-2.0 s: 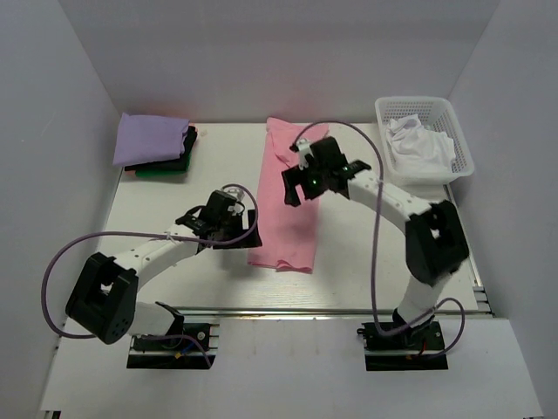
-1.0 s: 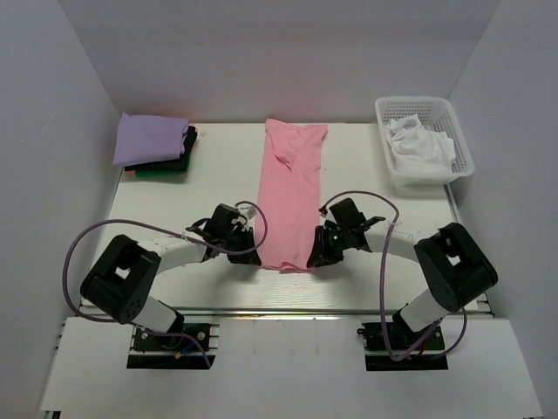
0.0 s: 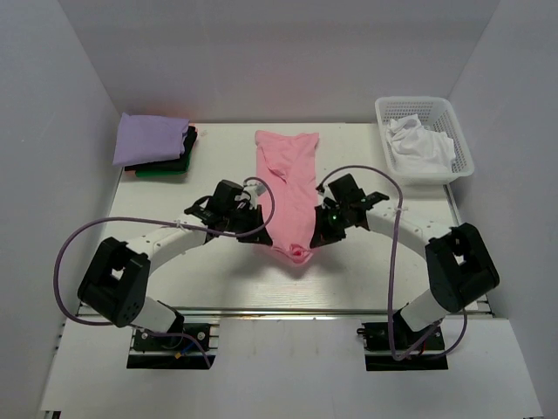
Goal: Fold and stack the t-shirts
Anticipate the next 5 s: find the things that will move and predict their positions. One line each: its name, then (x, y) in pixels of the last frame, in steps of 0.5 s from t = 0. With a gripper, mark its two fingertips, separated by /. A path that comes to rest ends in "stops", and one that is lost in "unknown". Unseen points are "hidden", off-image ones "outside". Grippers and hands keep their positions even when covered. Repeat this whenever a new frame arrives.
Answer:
pink t-shirt: (288, 196) (288, 183) (287, 174) (287, 173) (287, 173) (287, 172) (290, 163) (290, 163) (290, 163) (290, 163) (294, 182)
robot's left gripper: (272, 243)/(272, 243) (266, 205)/(266, 205) (263, 179)/(263, 179) (255, 175)/(269, 169) (247, 172)/(267, 166) (236, 213)/(257, 208) (229, 222)/(252, 218) (238, 206)/(259, 203) (248, 205)/(269, 202) (261, 204)/(266, 203) (268, 221)/(268, 221)
robot's right gripper: (312, 245)/(312, 245) (310, 198)/(310, 198) (310, 177)/(310, 177) (298, 167)/(314, 169) (298, 165)/(313, 164) (268, 185)/(279, 185) (272, 164)/(283, 169) (287, 158)/(302, 156) (311, 198)/(331, 201) (317, 201)/(319, 202) (322, 220)/(322, 220)

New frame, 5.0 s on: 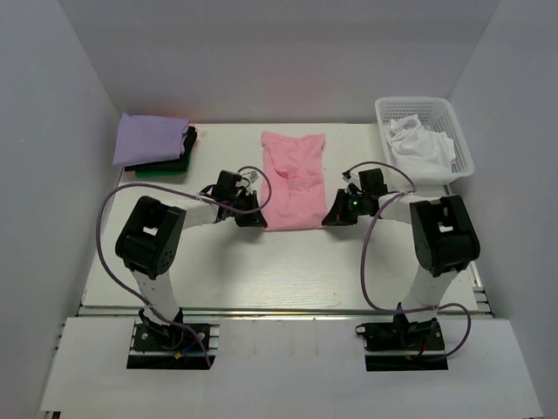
pink t-shirt: (294, 182) (300, 220) (298, 225) (301, 220) (300, 213) (298, 202) (295, 200) stops
robot's left gripper: (267, 224)/(267, 224) (268, 256)/(268, 256) (270, 243)/(270, 243) (273, 216)/(273, 216) (269, 197)/(269, 197) (267, 187)/(267, 187) (243, 180)/(257, 166) (264, 179)/(279, 170) (259, 193)/(275, 183) (258, 170)/(276, 166) (250, 173)/(269, 170)
robot's right gripper: (323, 222)/(323, 222) (338, 248)/(338, 248) (338, 238)/(338, 238) (334, 214)/(334, 214) (328, 189)/(328, 189) (320, 171)/(320, 171) (305, 152)/(316, 156) (291, 166)/(302, 168) (297, 184)/(307, 193) (296, 188)/(308, 193) (289, 169)/(302, 173)

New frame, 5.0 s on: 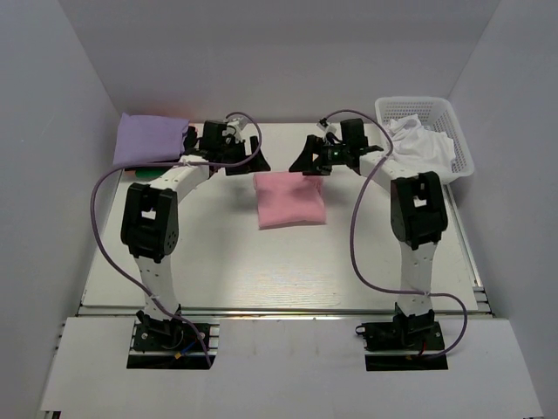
pink t-shirt: (290, 199) (296, 190) (296, 190) (297, 190) (286, 189) (250, 169) (213, 141) (193, 122) (173, 125) (158, 128) (148, 136)
robot's left gripper: (250, 172)/(269, 169) (246, 189)/(266, 186) (253, 190)/(274, 188) (265, 189)/(280, 189) (272, 187)/(272, 187) (241, 149)/(241, 149) (203, 127)/(203, 127) (169, 97)/(169, 97) (150, 106)/(150, 106) (132, 114)/(132, 114) (107, 120)/(136, 121)
robot's right gripper: (290, 170)/(302, 173) (294, 166)/(304, 170) (297, 140)/(304, 138) (309, 172)/(314, 171) (323, 193)/(334, 188) (328, 199)/(343, 194) (329, 200)/(344, 195) (328, 200)/(343, 196) (329, 199)/(344, 196) (329, 196)/(344, 194) (327, 194)/(342, 193)

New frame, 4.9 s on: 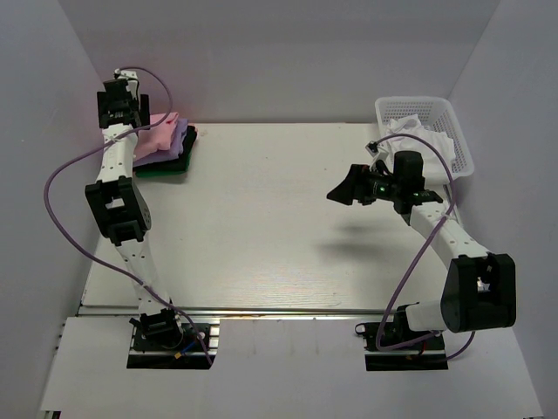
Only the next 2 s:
robot's left gripper: (109, 121)/(138, 122) (128, 122)/(152, 123) (172, 143)/(172, 143) (180, 147)/(181, 147) (202, 126)/(226, 130)

